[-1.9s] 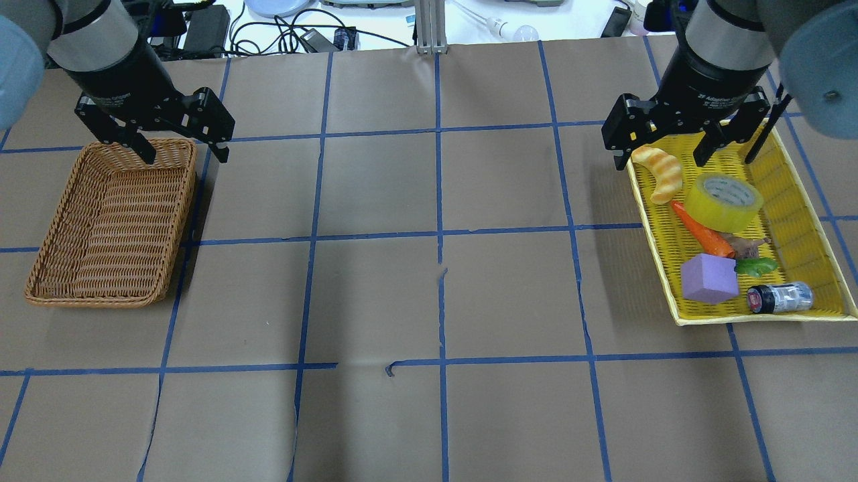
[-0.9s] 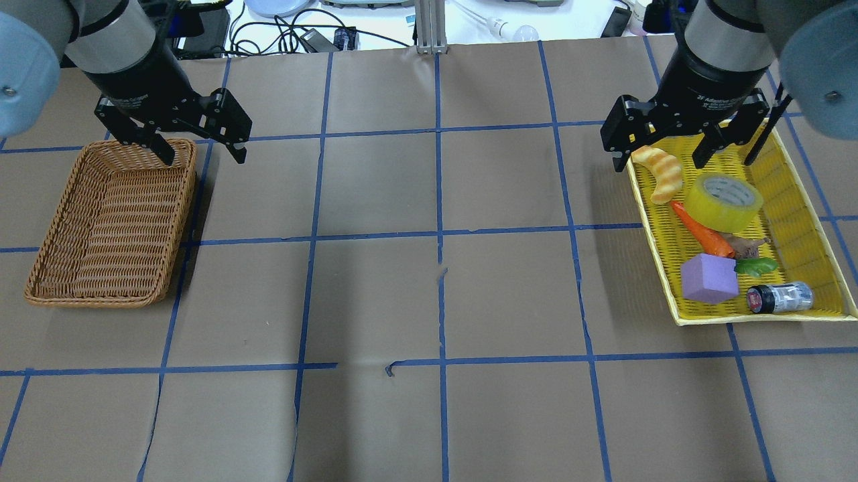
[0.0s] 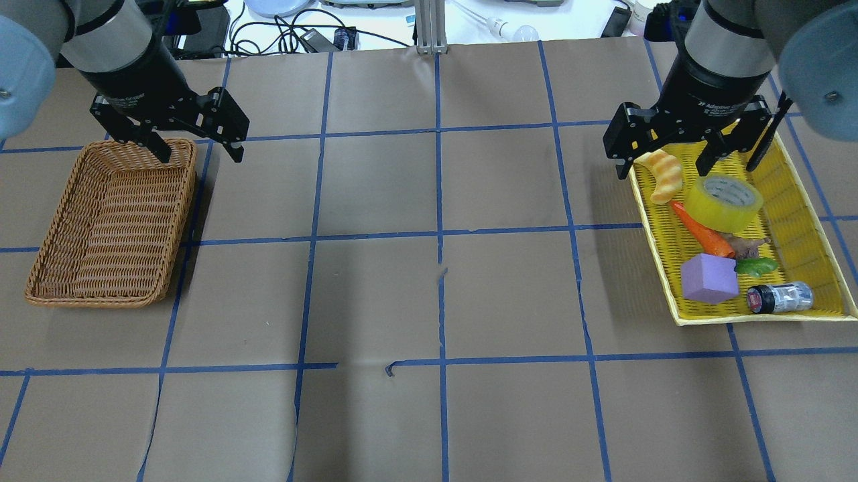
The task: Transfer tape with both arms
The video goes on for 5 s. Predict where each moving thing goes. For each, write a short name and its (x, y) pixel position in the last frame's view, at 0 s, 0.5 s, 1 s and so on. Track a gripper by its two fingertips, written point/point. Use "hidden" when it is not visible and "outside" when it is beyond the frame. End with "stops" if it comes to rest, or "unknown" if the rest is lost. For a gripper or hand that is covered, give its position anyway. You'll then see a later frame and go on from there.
yellow tape roll: (725, 202) (725, 202) (725, 202) (725, 202) (725, 202) (725, 202) (725, 202) (726, 191) (727, 179) (728, 166) (638, 167)
robot's right gripper: (622, 173)/(696, 170) (621, 175)/(694, 173) (618, 176)/(691, 173) (630, 167)/(700, 167) (672, 145)/(735, 150) (679, 161)/(732, 163) (675, 179)/(726, 182) (678, 194)/(715, 198) (691, 195)/(703, 197) (689, 155)/(702, 158) (566, 155)/(578, 159)

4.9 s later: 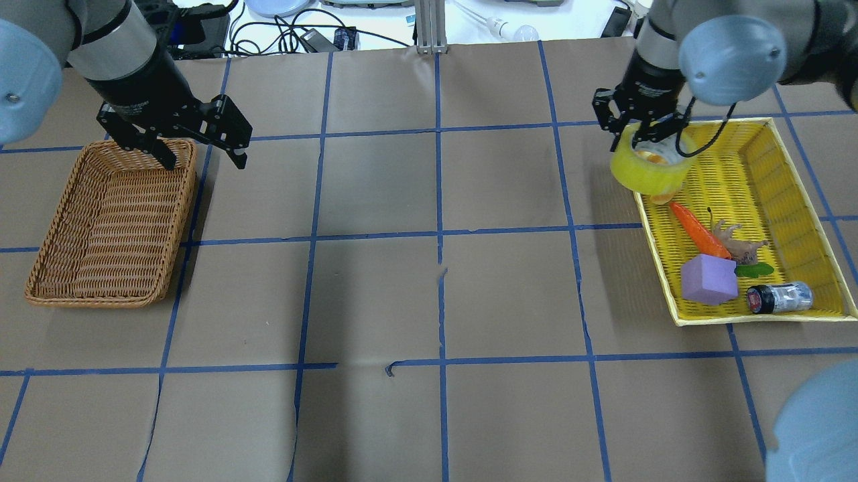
yellow tape roll: (652, 161) (528, 218) (471, 255) (418, 277) (398, 285) (390, 280) stops
robot's left gripper: (175, 165)/(240, 163) (174, 165)/(239, 163) (174, 165)/(239, 163) (174, 165)/(239, 163) (174, 166)/(240, 164) (184, 171)/(248, 169) (219, 187)/(279, 182) (282, 208)/(339, 204) (316, 248)/(367, 244) (337, 263)/(385, 261) (341, 279)/(388, 275)
robot's right gripper: (579, 152)/(592, 155) (490, 201)/(501, 206) (429, 239)/(439, 245) (393, 256)/(402, 262) (373, 261)/(383, 269) (368, 243)/(402, 265) (456, 204)/(507, 221) (530, 174)/(588, 188) (549, 166)/(611, 175) (558, 155)/(622, 158) (573, 144)/(639, 147)

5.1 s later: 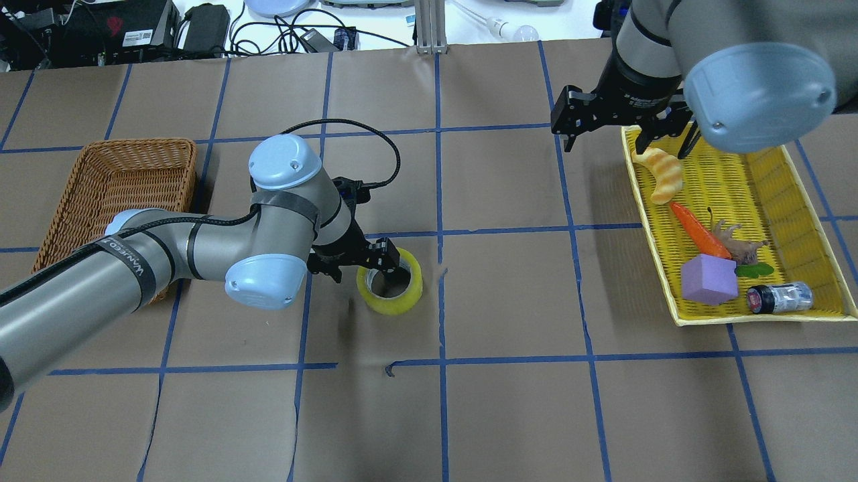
yellow tape roll: (390, 280) (392, 281) (370, 256) (236, 226) (135, 216) (112, 221) stops
robot's left gripper: (342, 281)/(388, 277) (358, 285)/(377, 283) (330, 248)/(341, 248) (212, 202)/(223, 205) (83, 209)/(93, 213) (78, 209)/(89, 214) (79, 190)/(111, 200) (118, 157)/(165, 165) (188, 148)/(245, 142) (190, 138)/(257, 132) (199, 154)/(270, 153)
robot's right gripper: (578, 143)/(645, 145) (588, 141)/(656, 144) (589, 140)/(658, 143) (589, 142)/(658, 144) (589, 141)/(659, 144) (592, 142)/(661, 143) (598, 142)/(669, 142) stops

